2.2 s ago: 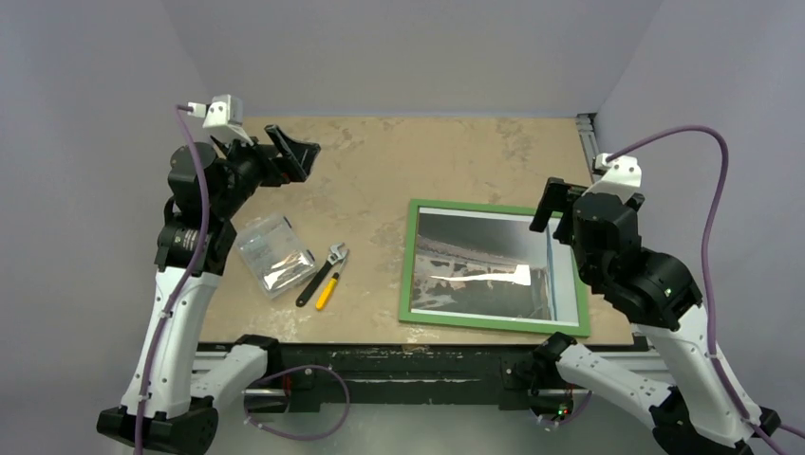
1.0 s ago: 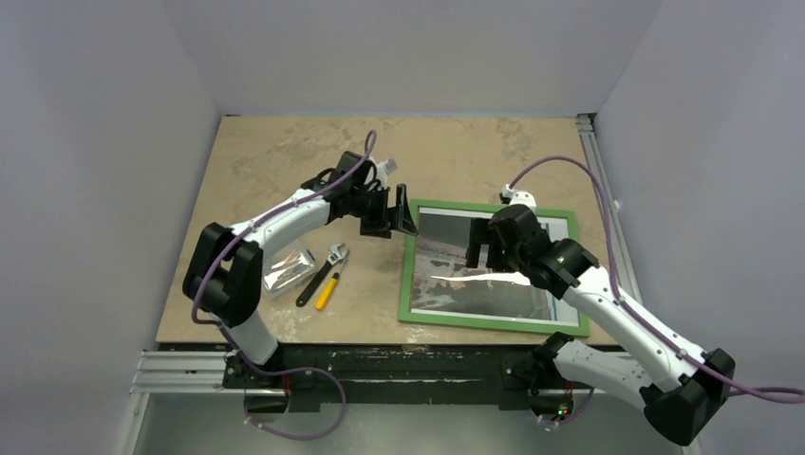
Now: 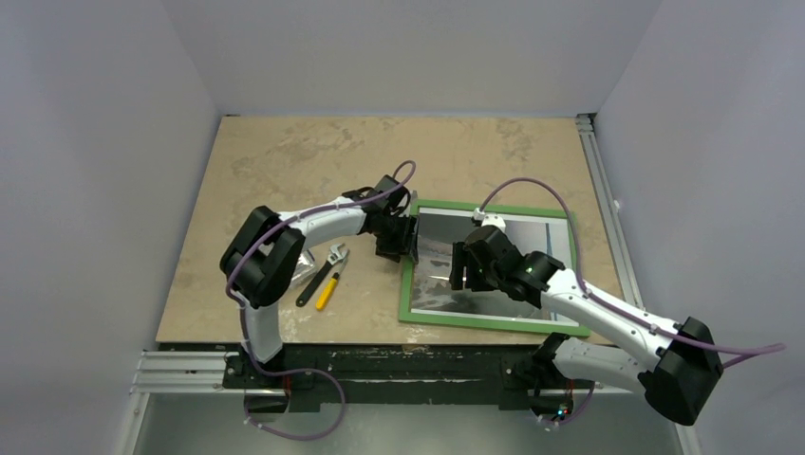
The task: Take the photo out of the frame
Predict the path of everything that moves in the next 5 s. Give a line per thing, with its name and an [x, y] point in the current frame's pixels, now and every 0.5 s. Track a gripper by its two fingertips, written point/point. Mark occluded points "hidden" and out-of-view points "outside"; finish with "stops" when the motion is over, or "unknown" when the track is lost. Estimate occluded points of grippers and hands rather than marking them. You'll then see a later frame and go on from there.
green picture frame with brown backing: [493, 266] [492, 266] [487, 264] [480, 263] [478, 262] [477, 262] [477, 263] [478, 259] [481, 257] stops
robot's left gripper: [403, 261]/[417, 262] [407, 263]/[412, 263] [398, 254]/[403, 254] [393, 252]/[398, 252] [393, 252]/[398, 252] [390, 250]/[395, 250] [359, 208]/[381, 200] [367, 265]/[382, 254] [381, 272]/[394, 259] [381, 274]/[395, 259] [391, 267]/[394, 261]
robot's right gripper: [451, 279]/[475, 279] [434, 290]/[461, 284] [420, 305]/[443, 284] [406, 325]/[417, 304] [404, 323]/[413, 305] [404, 310]/[407, 304] [406, 311]/[409, 305] [401, 299]/[404, 293] [406, 295]/[409, 289] [406, 292]/[409, 286] [405, 287]/[409, 282]

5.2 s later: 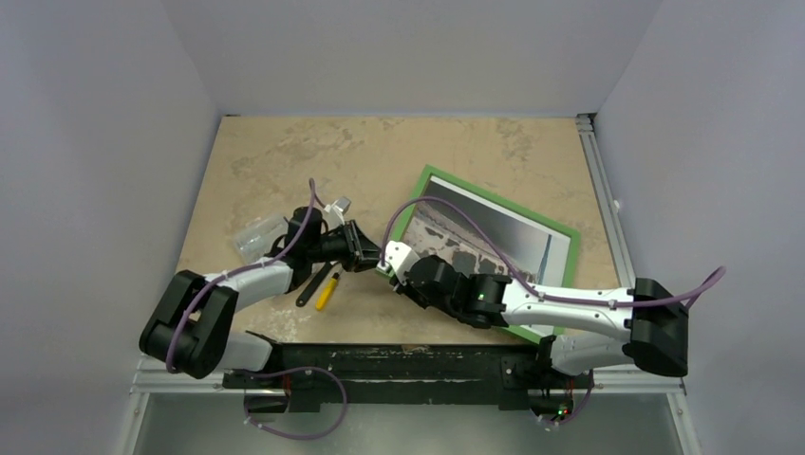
green picture frame with brown backing: [485, 253] [476, 247] [466, 242] [461, 237] [460, 221] [435, 193] [440, 180] [474, 183] [469, 203] [467, 200] [472, 211]
robot's left gripper: [391, 262]/[392, 260] [374, 244]/[377, 241] [365, 232]/[368, 228] [362, 224]/[366, 220] [301, 199]/[326, 175] [285, 210]/[313, 194] [288, 212]/[317, 199] [298, 213]/[325, 201] [309, 212]/[335, 202] [316, 215]/[342, 205] [327, 219]/[354, 208]
robot's right gripper: [405, 282]/[409, 277] [393, 281]/[413, 261] [416, 270]/[432, 257] [432, 256]/[435, 253] [432, 240]/[435, 236] [398, 167]/[403, 163] [484, 115]/[489, 117] [521, 165]/[525, 169] [519, 199]/[522, 203] [515, 185]/[518, 189] [525, 203]/[540, 215]

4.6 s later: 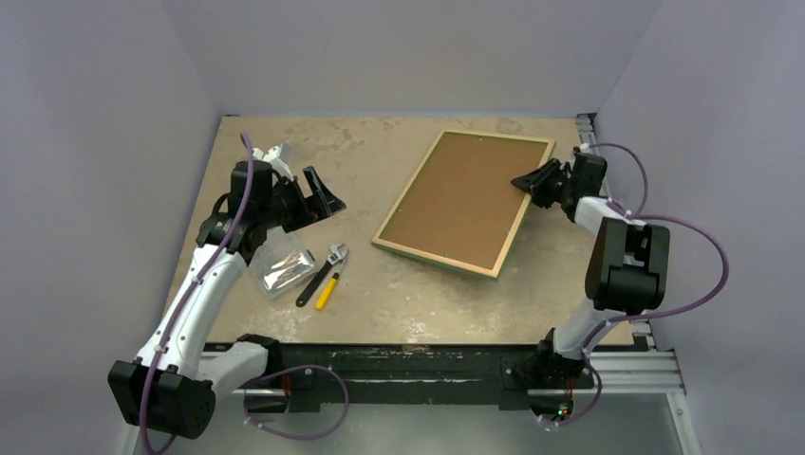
green picture frame with brown backing: [467, 199] [473, 214] stops
yellow-handled screwdriver: [331, 287] [331, 287] [331, 287] [331, 287] [331, 287] [331, 287] [336, 289] [347, 283] [397, 247] [415, 240] [415, 237]
robot's left gripper: [318, 215]/[343, 205] [330, 219]/[357, 209] [346, 228]/[372, 219] [350, 256]/[380, 255] [321, 270]/[350, 274] [328, 277]/[345, 280] [337, 289]/[343, 290] [345, 286]/[349, 286] [397, 242]/[399, 241] [420, 231]/[421, 229] [416, 237]/[416, 235]
robot's right gripper: [517, 185]/[520, 190] [529, 204]/[547, 217] [496, 231]/[520, 238] [417, 286]/[439, 285] [411, 278]/[431, 276] [415, 280]/[435, 279] [409, 285]/[428, 284] [419, 283]/[439, 281] [435, 276]/[458, 276] [418, 273]/[434, 273] [405, 249]/[415, 251]

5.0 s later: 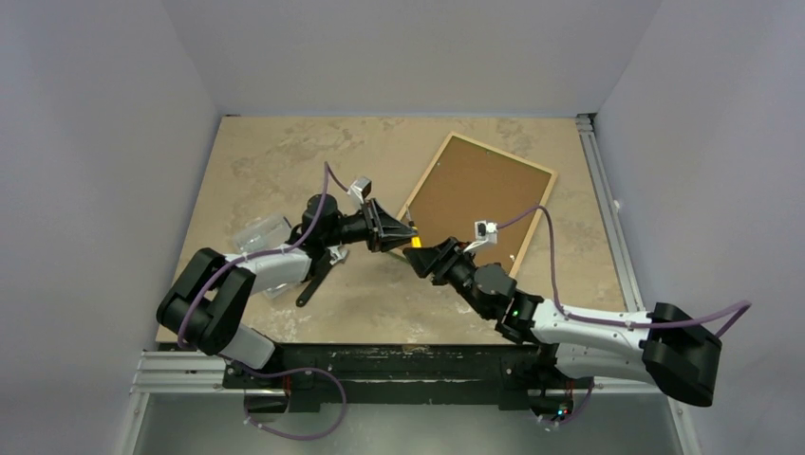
yellow-handled screwdriver: [415, 238] [414, 236] hidden hidden hidden [434, 280] hidden [401, 284] [400, 265] [416, 244] [459, 233]
robot's left gripper: [416, 237]/[416, 234] [413, 238]/[414, 235] [395, 247]/[406, 234] [410, 282]/[426, 272] [419, 266]/[431, 263] [391, 269]/[402, 298] [410, 281]/[413, 318] [414, 299]/[414, 304] [396, 270]/[398, 274] [396, 263]/[399, 266] [390, 251]/[407, 270]
robot's right gripper: [406, 250]/[416, 252] [409, 244]/[412, 245] [460, 278]/[464, 278] [493, 279]/[497, 280] [474, 274]/[478, 274] [437, 289]/[439, 288] [418, 308]/[420, 307] [414, 303]/[419, 296] [387, 265]/[400, 266] [393, 248]/[404, 252] [418, 239]/[421, 239]

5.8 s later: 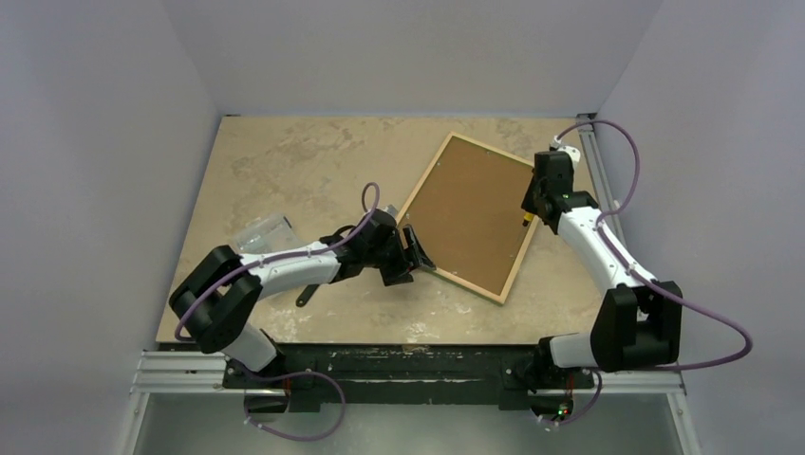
green picture frame with brown backing: [473, 214] [473, 214] [473, 214] [473, 214] [473, 213] [474, 212] [475, 212] [476, 213] [479, 216] [481, 225] [481, 236]
yellow-handled screwdriver: [530, 215] [525, 219] [523, 226] [522, 235] [517, 248] [503, 256] [476, 271] [467, 270] [472, 268] [486, 267] [503, 267]
robot's left gripper: [415, 278]/[433, 267] [423, 279]/[436, 269] [430, 274]/[438, 268] [432, 274]/[438, 270] [437, 275]/[441, 271] [420, 275]/[438, 266] [371, 211]/[396, 204] [388, 222]/[408, 219] [402, 240]/[408, 239] [406, 269]/[410, 268] [425, 306]/[426, 305]
robot's right gripper: [532, 202]/[535, 203] [528, 204]/[532, 205] [526, 211]/[529, 212] [526, 219]/[529, 220] [519, 238]/[522, 239] [510, 226]/[513, 227] [472, 252]/[475, 253] [466, 251]/[469, 253] [470, 250]/[473, 251] [489, 252]/[492, 253] [507, 254]/[510, 255]

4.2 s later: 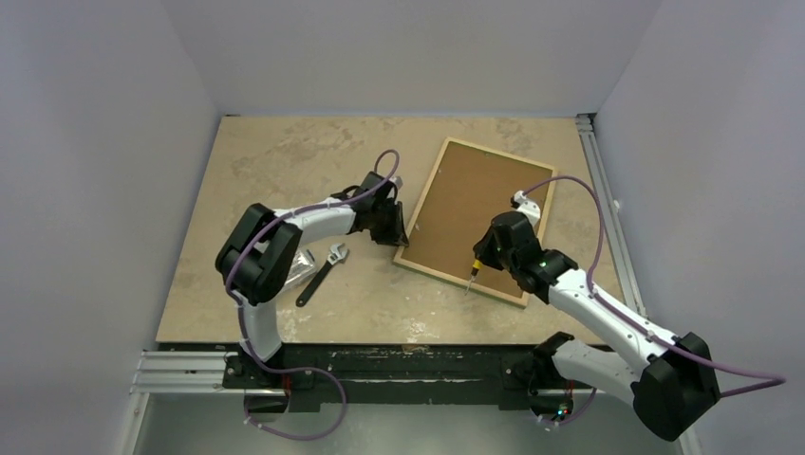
green picture frame with brown backing: [481, 219] [481, 230] [482, 241] [482, 241] [481, 242] [474, 244] [473, 244] [473, 244] [472, 243] [445, 233] [430, 227]
yellow-handled screwdriver: [477, 266] [494, 267] [512, 268] [524, 269] [532, 269] [533, 270] [528, 269] [524, 268] [524, 270] [529, 267] [526, 245]
robot's left gripper: [403, 247]/[407, 247] [416, 290]/[419, 289] [404, 294]/[426, 285] [403, 239]/[428, 238] [417, 242]/[423, 242] [392, 247]/[393, 247] [389, 266]/[398, 260] [392, 289]/[421, 290] [418, 300]/[419, 299] [428, 301]/[429, 299] [432, 310]/[450, 297]
robot's right gripper: [478, 248]/[481, 249] [497, 255]/[501, 256] [517, 249]/[520, 250] [544, 247]/[548, 248] [543, 247]/[546, 249] [544, 252]/[547, 254] [538, 254]/[541, 256] [535, 249]/[538, 251] [533, 254]/[536, 256] [542, 259]/[545, 261] [536, 226]/[539, 228]

